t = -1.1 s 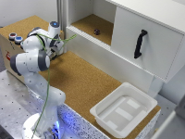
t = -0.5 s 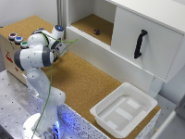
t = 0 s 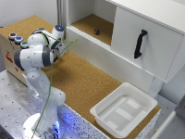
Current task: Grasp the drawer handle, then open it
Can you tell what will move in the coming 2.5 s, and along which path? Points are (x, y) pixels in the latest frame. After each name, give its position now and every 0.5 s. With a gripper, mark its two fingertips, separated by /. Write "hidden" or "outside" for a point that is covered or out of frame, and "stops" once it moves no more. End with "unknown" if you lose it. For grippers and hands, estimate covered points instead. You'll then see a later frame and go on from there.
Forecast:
wooden drawer: (39, 51) (39, 51) (40, 51) (42, 53) (46, 57) (49, 59)
gripper: (56, 55)/(50, 48) (55, 54)/(51, 50) (54, 53)/(53, 51) (58, 55)/(56, 53) (63, 58)/(61, 56) (67, 61)/(65, 59)

